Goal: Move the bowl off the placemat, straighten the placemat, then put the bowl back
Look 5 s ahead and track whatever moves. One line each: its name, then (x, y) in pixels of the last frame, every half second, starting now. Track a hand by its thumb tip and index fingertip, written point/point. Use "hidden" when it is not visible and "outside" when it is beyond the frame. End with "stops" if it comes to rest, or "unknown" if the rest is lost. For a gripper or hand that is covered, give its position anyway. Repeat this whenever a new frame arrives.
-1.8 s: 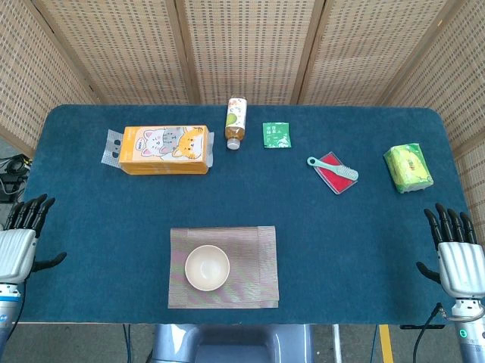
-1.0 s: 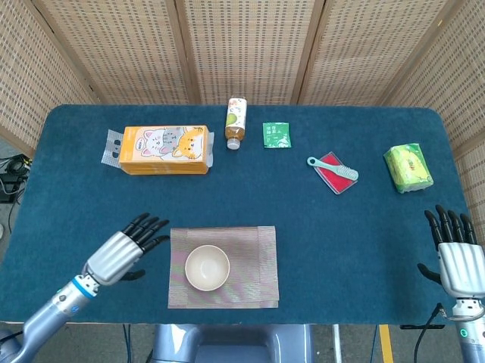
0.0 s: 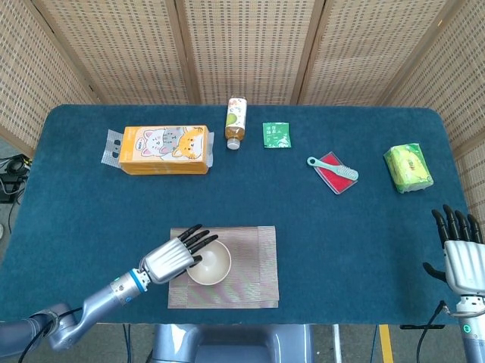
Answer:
cream bowl: (208, 262) (147, 223) (93, 191) (85, 194) (94, 195) stops
left robot hand: (186, 272)/(202, 259) (131, 240)/(139, 230) (85, 214)/(86, 209) (107, 229)/(103, 183) (153, 280)/(169, 256) (167, 301)/(185, 284) (167, 306)/(183, 290) (169, 306)/(186, 290) (172, 306)/(190, 291) (180, 299)/(192, 292) (183, 297)/(192, 293)
right robot hand: (424, 263)/(433, 210) (420, 264)/(427, 211) (415, 265)/(422, 212) (416, 265)/(423, 212) (419, 265)/(426, 212) stops

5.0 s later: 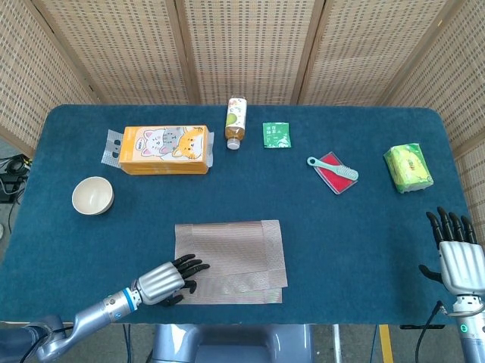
taupe woven placemat: (229, 262) (229, 262) (230, 262) (227, 259) (224, 234) (201, 219) (197, 216) (197, 216) (197, 216) (197, 216) (194, 214)
left robot hand: (183, 297)/(192, 293) (186, 294)/(189, 293) (186, 291)/(189, 290) (192, 231)/(195, 229) (162, 172)/(163, 165) (129, 182)/(120, 137) (86, 210)/(70, 154) (66, 222)/(45, 166) stops
right robot hand: (419, 265)/(427, 213) (419, 265)/(427, 213) (419, 265)/(427, 213) (419, 266)/(426, 213) (418, 266)/(425, 213) (414, 267)/(418, 214) (368, 264)/(352, 215) (303, 269)/(268, 234) (264, 268)/(232, 245) (255, 266)/(225, 247) (250, 260)/(221, 241)

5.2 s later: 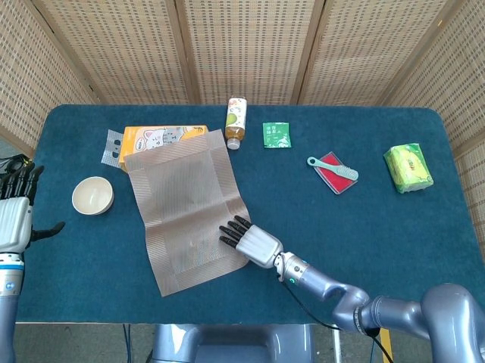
taupe woven placemat: (192, 213) (192, 213) (198, 217) (222, 230) (268, 236) (273, 230) stops
left robot hand: (64, 223)/(43, 166) (66, 224)/(47, 168) (69, 226)/(51, 169) (71, 226)/(54, 170) (74, 228)/(59, 171) (74, 226)/(59, 170) (90, 227)/(83, 171) (139, 238)/(160, 194) (174, 242)/(206, 219) (193, 241)/(226, 227) (203, 240)/(233, 230)
right robot hand: (247, 257)/(220, 237) (244, 253)/(233, 244) (251, 252)/(247, 247) (286, 252)/(282, 248) (332, 221)/(329, 217) (312, 193)/(306, 187) (344, 189)/(332, 155) (382, 250)/(382, 197) (385, 263)/(386, 210) stops

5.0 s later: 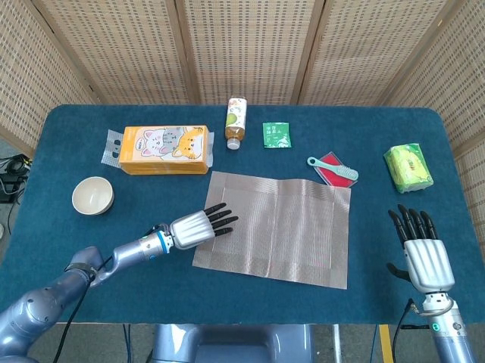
taupe woven placemat: (275, 230) (276, 230) (287, 229) (289, 229) (292, 230) (293, 230) (294, 230) (293, 231) (291, 232) (276, 237) (255, 244)
left robot hand: (203, 240)/(233, 230) (205, 240)/(231, 230) (211, 239)/(234, 229) (215, 239)/(235, 229) (219, 239)/(236, 232) (222, 239)/(234, 233) (225, 238)/(232, 234) (225, 237)/(231, 233) (222, 240)/(228, 236) (209, 253)/(215, 248) (189, 265)/(195, 261)

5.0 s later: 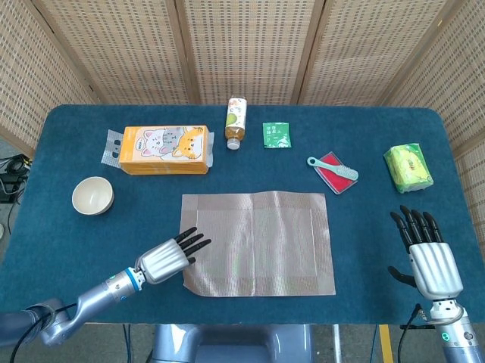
cream bowl: (93, 196) (93, 196) (93, 196) (93, 196) (93, 196) (93, 196) (97, 192) (121, 197) (186, 225) (221, 248) (221, 250)
taupe woven placemat: (255, 244) (242, 249) (236, 251) stops
left robot hand: (189, 265)/(195, 261) (176, 271)/(182, 266) (153, 276)/(181, 253) (119, 248)/(141, 204) (72, 232)/(76, 185) (87, 224)/(90, 199) (92, 213)/(93, 206) (111, 218)/(113, 213) (169, 242)/(172, 239) (199, 262)/(215, 245) (198, 268)/(228, 232)

